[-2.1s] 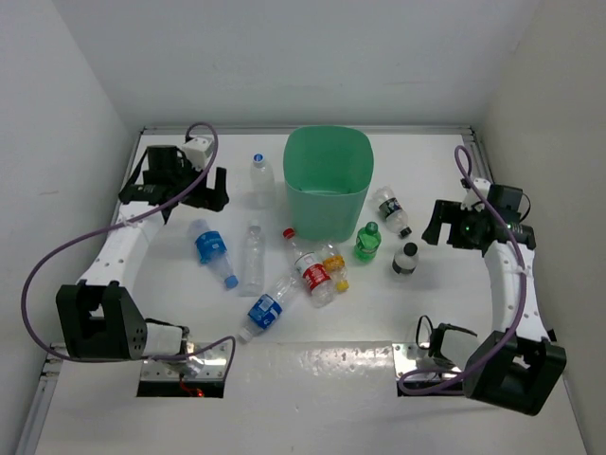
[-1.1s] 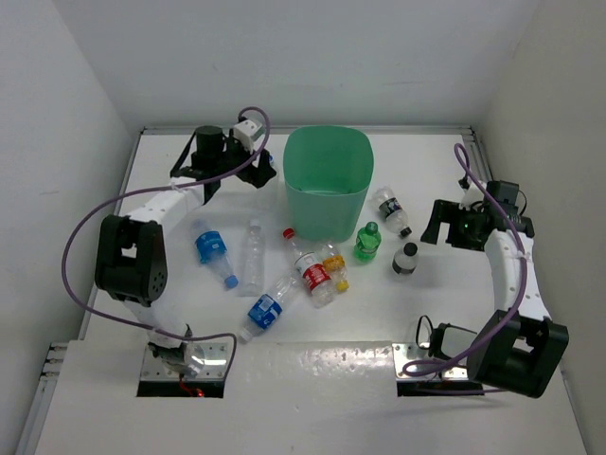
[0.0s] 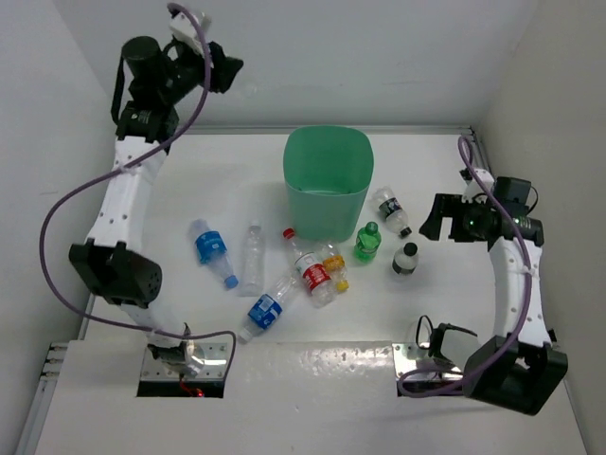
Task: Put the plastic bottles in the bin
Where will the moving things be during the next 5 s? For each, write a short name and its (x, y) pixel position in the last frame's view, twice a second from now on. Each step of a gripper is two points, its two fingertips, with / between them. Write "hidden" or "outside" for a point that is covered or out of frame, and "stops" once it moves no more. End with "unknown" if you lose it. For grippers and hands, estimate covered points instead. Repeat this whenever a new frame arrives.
clear bottle with blue cap: (232, 72) (312, 140) hidden hidden hidden hidden hidden hidden (314, 200) stops
blue-label bottle with white cap: (269, 307) (269, 307) (269, 307) (269, 307) (264, 302) (241, 233) (326, 104) (337, 154) (328, 192) stops
slim clear unlabelled bottle: (253, 260) (253, 260) (253, 260) (253, 260) (250, 260) (250, 260) (250, 260) (250, 260) (249, 258) (235, 215) (212, 97)
robot's left gripper: (227, 51)/(245, 62) (308, 108)/(319, 122) (249, 84)/(273, 94) (166, 90)/(185, 86) (154, 102)/(173, 99) (152, 139)/(180, 139) (193, 241)/(221, 236) (230, 223)/(260, 227) (237, 249)/(265, 250) (232, 220)/(246, 217) (182, 77)/(202, 76)
robot's right gripper: (420, 229)/(452, 230) (363, 226)/(382, 194) (300, 280)/(294, 241) (279, 318)/(262, 286) (279, 319)/(267, 301) (236, 230)/(236, 204) (319, 94)/(337, 89) (323, 150)/(348, 149) (321, 146)/(350, 139) (321, 266)/(333, 233) (297, 268)/(314, 239)

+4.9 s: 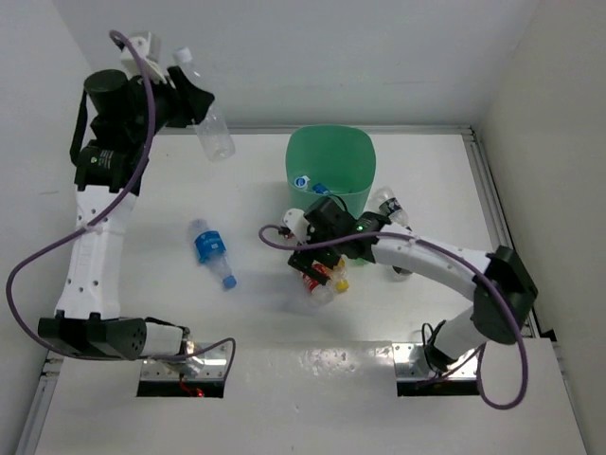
slim clear unlabelled bottle: (205, 105) (230, 72) (279, 82) (335, 144) (341, 185) (339, 200) (339, 200) hidden hidden hidden hidden
red-label bottle with red cap: (309, 268) (307, 271) (310, 284) (315, 275) (332, 203) (348, 102) (337, 139) (330, 153) (327, 157) stops
robot's left gripper: (194, 95)/(212, 95) (214, 56)/(236, 59) (275, 65)/(294, 75) (314, 105)/(341, 124) (234, 63)/(268, 69) (183, 158)/(218, 158) (179, 240)/(211, 232) (186, 242)/(216, 231) (189, 245)/(218, 234) stops
robot's right gripper: (310, 276)/(324, 244) (297, 282)/(316, 258) (306, 297)/(314, 282) (312, 289)/(318, 271) (318, 236)/(329, 218) (333, 108)/(351, 104) (318, 164)/(348, 150) (311, 141)/(343, 125) (316, 137)/(343, 122) (307, 148)/(333, 136) (317, 159)/(323, 156)

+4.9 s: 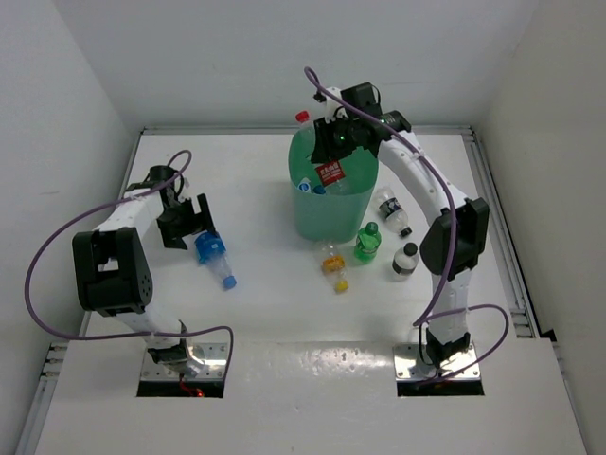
red-label bottle with red cap: (325, 159) (323, 143) (326, 123) (329, 163) (333, 161) (333, 160) (333, 160) (334, 161) stops
blue-label bottle with blue cap: (212, 252) (212, 252) (212, 252) (211, 255) (207, 252) (221, 109) (307, 96) (314, 154) (318, 177) (326, 178) (329, 177)
small black-label cola bottle: (392, 211) (392, 211) (392, 211) hidden (392, 211) (392, 211) (392, 211) (392, 211) (392, 211) (395, 211) (414, 168)
robot's left gripper: (188, 248)/(216, 236) (190, 246)/(218, 234) (190, 249)/(217, 236) (188, 261)/(215, 248) (196, 258)/(214, 249) (195, 79)/(212, 84) (306, 83)/(319, 97) (314, 115)/(336, 140) (285, 91)/(313, 115) (248, 122)/(277, 140) (243, 126)/(272, 141)
robot's right gripper: (316, 159)/(323, 156) (314, 141)/(325, 136) (318, 120)/(331, 116) (313, 129)/(346, 116) (354, 110)/(390, 96) (376, 170)/(406, 160) (390, 200)/(419, 189) (391, 207)/(419, 199) (387, 202)/(416, 197) (377, 205)/(401, 199) (399, 179)/(412, 177)

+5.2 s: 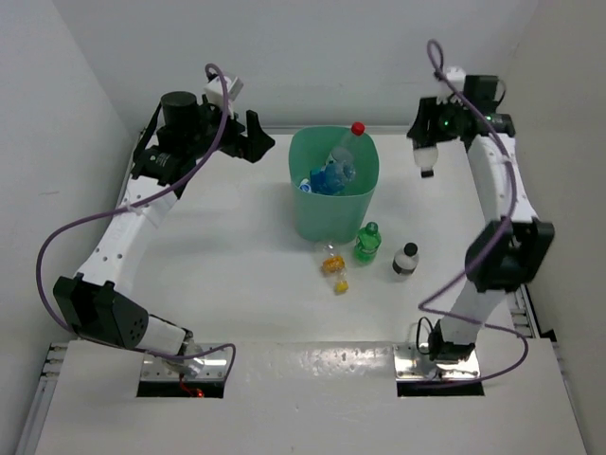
small black-label cola bottle: (424, 144) (366, 115) (353, 149) (360, 172) stops
small bottle with yellow cap: (334, 266) (334, 266) (334, 266) (334, 266) (334, 266) (334, 266) (329, 266) (322, 212) (323, 90) (331, 120) (318, 155)
robot's left gripper: (245, 127)/(273, 140) (241, 127)/(269, 139) (235, 128)/(264, 140) (279, 179)/(290, 213) (317, 264)/(295, 286) (343, 256)/(318, 269) (343, 260)/(325, 268) (339, 212)/(329, 233) (328, 78)/(338, 99) (328, 110)/(338, 120) (299, 112)/(318, 128)
robot's right gripper: (409, 134)/(425, 132) (349, 86)/(366, 79) (330, 126)/(357, 114) (368, 91)/(403, 78) (405, 166)/(436, 166) (403, 180)/(434, 180) (407, 184)/(437, 184) (406, 183)/(433, 181) (402, 180)/(427, 180) (382, 210)/(408, 202) (362, 223)/(387, 209)

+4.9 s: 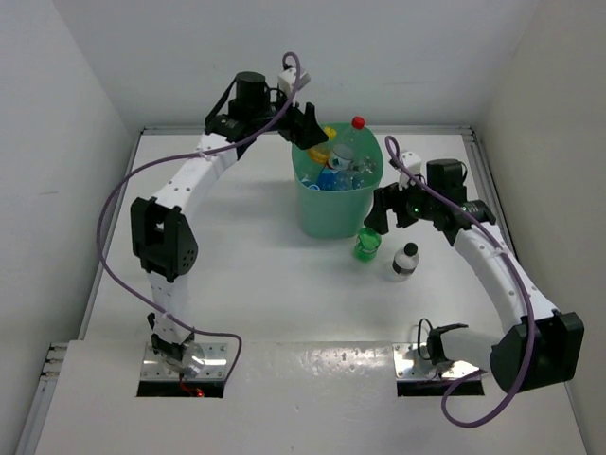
small bottle with yellow cap: (318, 155) (318, 155) (318, 155) (318, 155) (316, 156) (306, 165) hidden (306, 165) (306, 165) (306, 165) hidden
green bottle: (367, 242) (367, 242) (367, 240) (345, 182) (329, 165) (322, 177) stops
squat bottle with black cap: (405, 261) (405, 261) (405, 261) (405, 261) (405, 261) (405, 261) (405, 261) (405, 261) (406, 261) (403, 250) (369, 175)
robot's left gripper: (309, 121)/(327, 136) (263, 82)/(285, 108) (263, 90)/(284, 115) (264, 97)/(285, 121) (262, 102)/(283, 127) (281, 127)/(297, 159) (397, 221)/(393, 256) (403, 250)/(406, 275) (410, 245)/(415, 270) (407, 252)/(410, 268) (357, 142)/(363, 161)
robot's right gripper: (365, 222)/(391, 209) (354, 229)/(376, 216) (360, 231)/(370, 225) (351, 178)/(358, 171) (330, 153)/(338, 148) (324, 158)/(348, 146) (417, 155)/(450, 154) (431, 185)/(460, 195) (429, 185)/(457, 194) (432, 181)/(461, 190) (432, 167)/(461, 176)

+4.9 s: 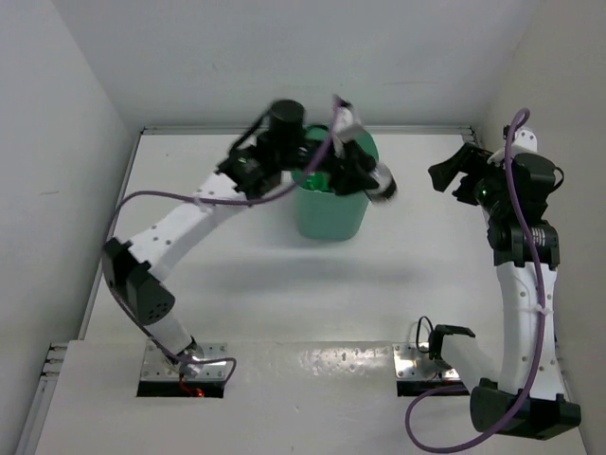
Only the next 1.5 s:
squat bottle with black cap: (375, 179) (318, 146) (314, 152) (314, 152)
robot's left gripper: (376, 166)/(380, 184) (312, 129)/(322, 143) (308, 135)/(326, 158) (266, 84)/(296, 112)
robot's right gripper: (433, 168)/(462, 177) (427, 166)/(455, 175) (424, 167)/(453, 175) (412, 176)/(442, 179)

